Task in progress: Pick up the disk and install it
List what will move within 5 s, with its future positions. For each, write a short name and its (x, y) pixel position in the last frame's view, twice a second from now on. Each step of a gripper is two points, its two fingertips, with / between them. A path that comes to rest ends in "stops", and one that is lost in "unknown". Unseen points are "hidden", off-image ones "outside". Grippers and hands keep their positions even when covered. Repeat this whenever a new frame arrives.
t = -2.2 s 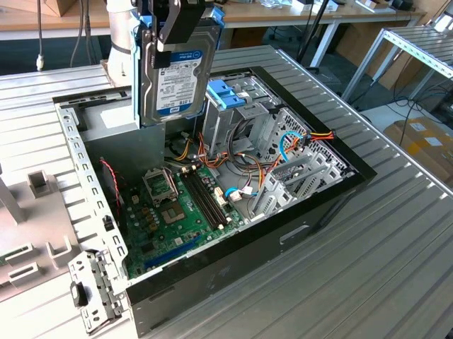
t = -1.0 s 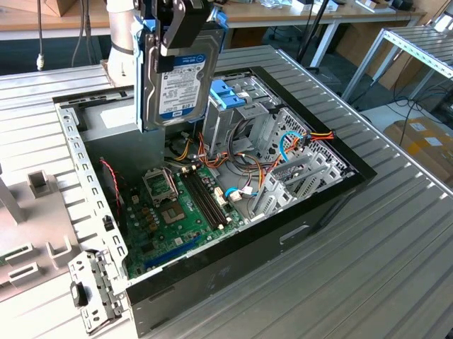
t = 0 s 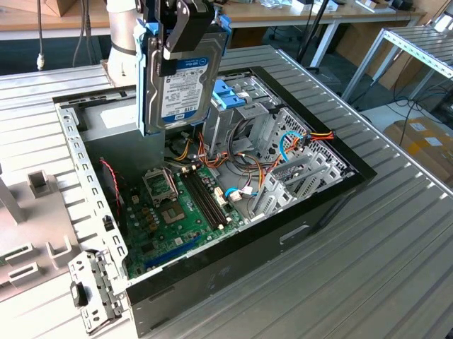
hard disk in blue caddy: (180, 77) (182, 79) (184, 81) (186, 83) (188, 85) (189, 87) (191, 90) (193, 92) (195, 94) (197, 96) (198, 99)
black Robotiq gripper: (168, 74)/(163, 65) (170, 76)/(165, 67) (171, 79)/(167, 69) (173, 81)/(168, 72) (175, 84)/(170, 74) (177, 86)/(172, 76) (178, 88)/(173, 79) (180, 91)/(175, 81) (182, 93)/(176, 83) (184, 96)/(178, 86) (186, 98)/(180, 88)

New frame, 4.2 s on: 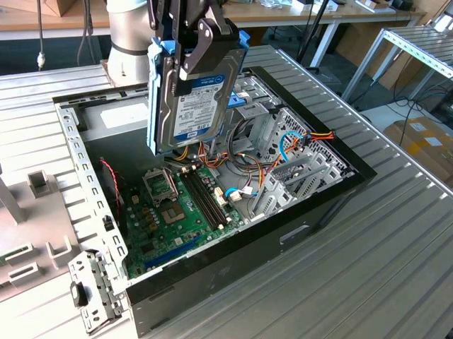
hard disk in blue caddy: (195, 95) (197, 97) (199, 100) (201, 102) (203, 104) (205, 106) (207, 109) (209, 111) (212, 114) (214, 117) (216, 120)
black Robotiq gripper: (183, 94)/(177, 84) (185, 97)/(179, 87) (187, 99)/(181, 89) (189, 102)/(183, 92) (191, 104)/(184, 95) (193, 107)/(186, 97) (195, 110)/(188, 100) (197, 113)/(190, 103) (199, 116)/(192, 106) (202, 119)/(195, 109) (205, 123)/(197, 112)

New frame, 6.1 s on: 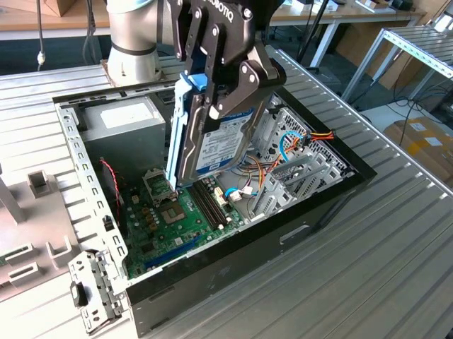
hard disk in blue caddy: (222, 127) (227, 127) (231, 127) (234, 126) (237, 126) (241, 126) (245, 126) (249, 125) (253, 125) (257, 125) (262, 124)
black Robotiq gripper: (211, 130)/(203, 119) (217, 130)/(209, 120) (222, 130)/(213, 120) (225, 130)/(217, 119) (228, 129)/(220, 119) (232, 129)/(224, 118) (237, 128)/(228, 118) (241, 128)/(233, 117) (246, 128)/(237, 117) (250, 127)/(241, 117) (255, 127)/(246, 117)

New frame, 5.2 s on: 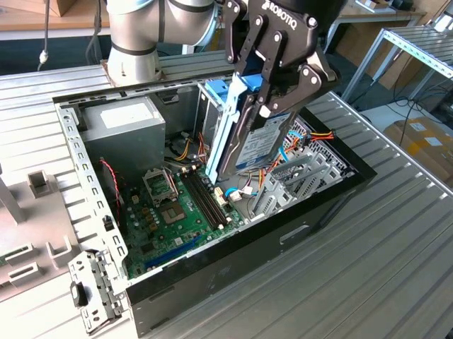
hard disk in blue caddy: (263, 124) (267, 124) (270, 124) (274, 124) (277, 124) (281, 124) (285, 124) (290, 124) (294, 123) (298, 123) (302, 123)
black Robotiq gripper: (257, 127)/(248, 117) (261, 127)/(251, 117) (265, 127)/(255, 117) (269, 127)/(259, 117) (273, 127)/(263, 117) (277, 127)/(267, 117) (282, 127)/(272, 117) (287, 127)/(276, 117) (291, 127)/(281, 117) (296, 127)/(285, 117) (301, 126)/(290, 117)

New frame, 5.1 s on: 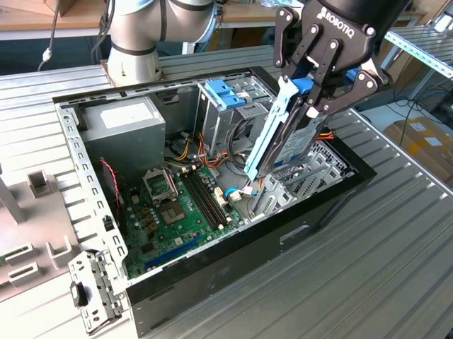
hard disk in blue caddy: (303, 123) (307, 122) (310, 122) (313, 122) (317, 121) (319, 121) (323, 120) (327, 120) (329, 119) (332, 119) (335, 118)
black Robotiq gripper: (302, 126)/(291, 117) (306, 126)/(295, 116) (310, 126)/(298, 116) (313, 126)/(302, 116) (318, 125)/(306, 115) (321, 125)/(309, 114) (325, 124)/(313, 114) (329, 123)/(317, 114) (332, 123)/(320, 113) (335, 122)/(323, 112) (339, 122)/(327, 112)

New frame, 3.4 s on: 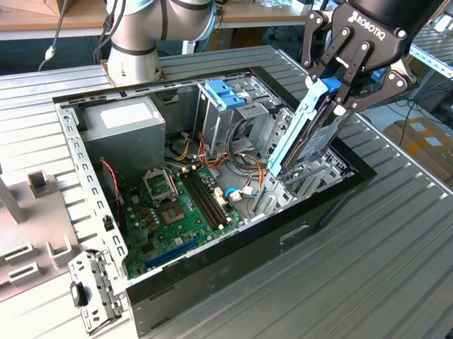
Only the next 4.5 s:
hard disk in blue caddy: (326, 120) (329, 120) (332, 119) (334, 118) (337, 118) (340, 117) (342, 117) (344, 117) (346, 116) (348, 116)
black Robotiq gripper: (328, 124)/(316, 114) (332, 123)/(320, 113) (335, 122)/(323, 113) (338, 122)/(326, 112) (341, 121)/(329, 112) (344, 121)/(332, 111) (347, 121)/(334, 111) (349, 120)/(337, 110) (352, 120)/(339, 110) (354, 119)/(341, 109)

